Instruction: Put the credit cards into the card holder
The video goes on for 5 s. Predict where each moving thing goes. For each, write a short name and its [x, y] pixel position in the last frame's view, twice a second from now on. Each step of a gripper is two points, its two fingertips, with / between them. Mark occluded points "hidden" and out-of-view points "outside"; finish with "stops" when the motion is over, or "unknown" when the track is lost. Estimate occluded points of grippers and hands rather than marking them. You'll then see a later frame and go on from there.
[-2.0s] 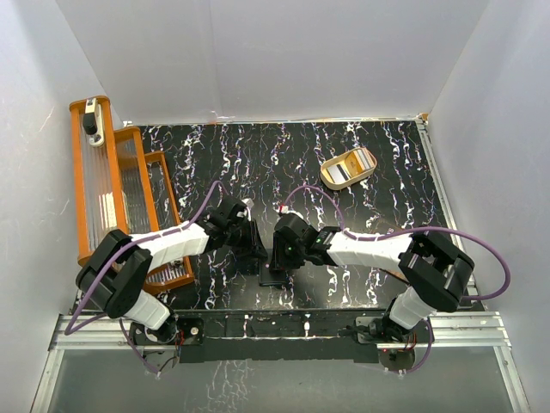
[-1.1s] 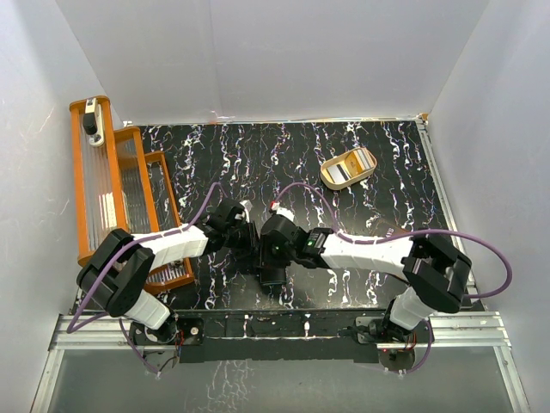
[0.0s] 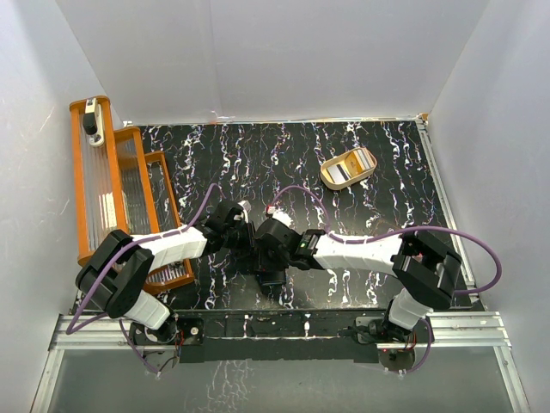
robot's right gripper: [256, 266]/[261, 266] [253, 266]/[258, 266] [259, 262]/[260, 262] [267, 263]/[268, 264] [268, 264]/[270, 264] [271, 265]/[272, 265] [273, 267]/[274, 267] [273, 267]/[275, 267] [273, 266]/[274, 266] [274, 264]/[276, 264] [270, 261]/[276, 261]

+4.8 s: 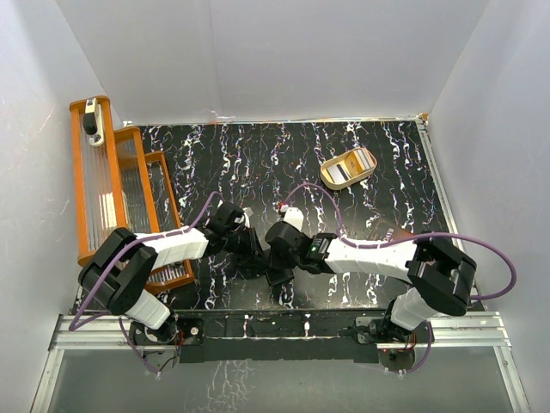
robot's left gripper: [267, 265]/[269, 264] [267, 264]/[269, 263] [266, 265]/[268, 264] [264, 265]/[267, 263] [262, 265]/[265, 263] [263, 261]/[265, 260] [267, 253]/[268, 252] stops

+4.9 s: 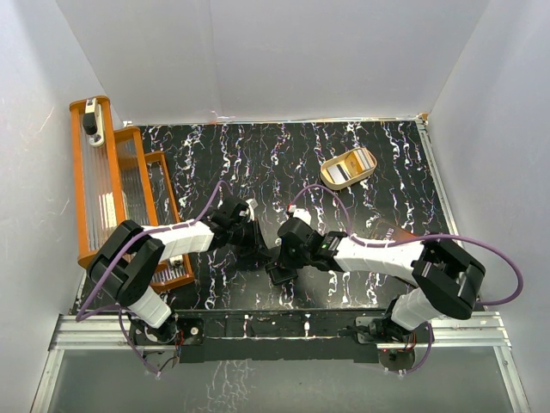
robot's left gripper: [268, 255]/[270, 255] [269, 255]/[271, 255] [270, 255]/[272, 255] [272, 255]/[273, 255] [273, 254]/[274, 254] [273, 254]/[274, 254] [272, 254]/[275, 253] [274, 256]/[276, 256] [279, 264]/[280, 264] [276, 263]/[278, 262] [274, 254]/[276, 254]

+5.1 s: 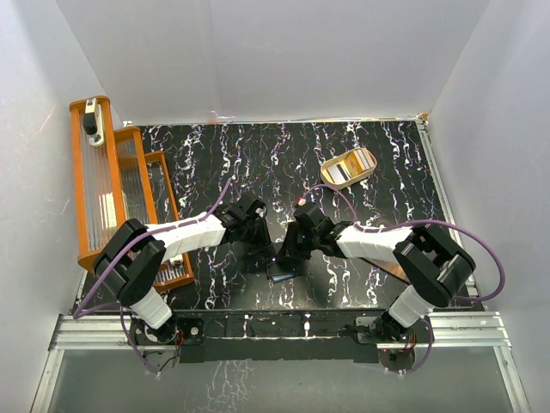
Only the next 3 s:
black card holder: [280, 262] [280, 262] [280, 262] [280, 262] [291, 261] [296, 261] [296, 261]
robot's left gripper: [274, 254]/[276, 253] [272, 255]/[273, 255] [272, 257]/[273, 256] [272, 257]/[273, 257] [273, 257]/[275, 257] [271, 217]/[290, 216] [247, 203]/[278, 203]
robot's right gripper: [278, 261]/[279, 261] [277, 261]/[279, 261] [277, 260]/[279, 261] [277, 260]/[278, 261] [279, 258]/[282, 259] [291, 236]/[311, 238] [301, 209]/[332, 212]

